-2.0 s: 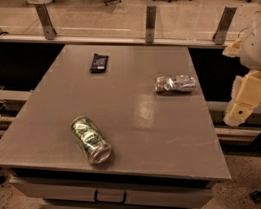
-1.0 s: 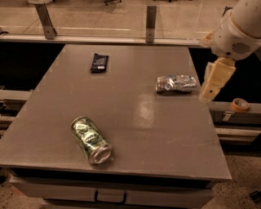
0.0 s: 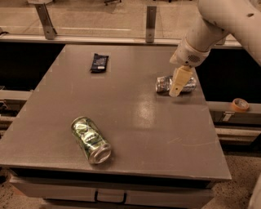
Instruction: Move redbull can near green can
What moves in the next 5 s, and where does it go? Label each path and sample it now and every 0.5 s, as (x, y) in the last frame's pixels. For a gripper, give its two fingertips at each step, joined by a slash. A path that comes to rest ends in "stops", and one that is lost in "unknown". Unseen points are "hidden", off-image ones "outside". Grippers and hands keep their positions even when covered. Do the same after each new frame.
crumpled silver Red Bull can: (175, 84) (175, 81) (174, 78) (172, 58) (166, 52) (155, 52) (139, 50) (128, 58) (106, 68) (85, 77) (84, 88)
robot gripper with yellow fingers: (173, 95)/(171, 61) (170, 90)/(169, 71) (168, 86)/(169, 68) (165, 67)/(166, 47) (159, 61)/(160, 40) (148, 61)/(150, 39) (132, 60)/(134, 37) (121, 68)/(124, 44) (100, 77)/(105, 53) (79, 86)/(85, 62) (77, 97)/(84, 73)

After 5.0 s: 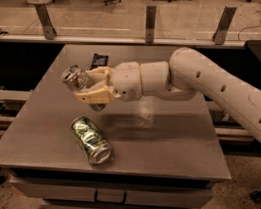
crumpled silver Red Bull can: (84, 88) (89, 97) (91, 103) (88, 100) (86, 98) (84, 95) stops
dented green can: (91, 140) (91, 140) (91, 140) (92, 149) (93, 157) (95, 157) (94, 158) (93, 161) stops
robot gripper with yellow fingers: (77, 97)/(84, 73) (81, 105)/(89, 82) (82, 110)/(91, 88) (90, 122)/(100, 86) (98, 133)/(110, 83) (109, 129)/(120, 79) (119, 122)/(129, 71) (119, 109)/(129, 57) (112, 105)/(123, 55) (101, 106)/(115, 59) (89, 107)/(107, 62)

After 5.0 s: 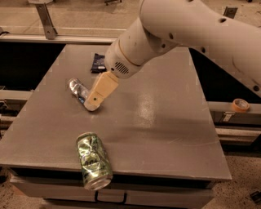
crumpled silver Red Bull can: (84, 95) (84, 95) (84, 95) (83, 95) (80, 94) (89, 93) (99, 90) (99, 100) (98, 110) (98, 118) (99, 121)
robot gripper with yellow fingers: (89, 107)/(107, 62) (83, 107)/(102, 66) (77, 108)/(97, 71) (75, 108)/(92, 78) (82, 105)/(89, 89) (91, 103)/(98, 87) (103, 100)/(108, 84) (106, 110)/(110, 92) (107, 119)/(110, 101) (108, 127)/(111, 109) (108, 133)/(112, 107)

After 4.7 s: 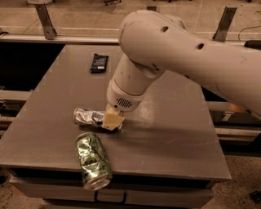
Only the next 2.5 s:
robot gripper with yellow fingers: (108, 129)/(111, 110) (109, 136)/(112, 106) (110, 141)/(114, 97) (117, 137)/(122, 81) (143, 101)/(157, 39) (179, 57)/(201, 2)

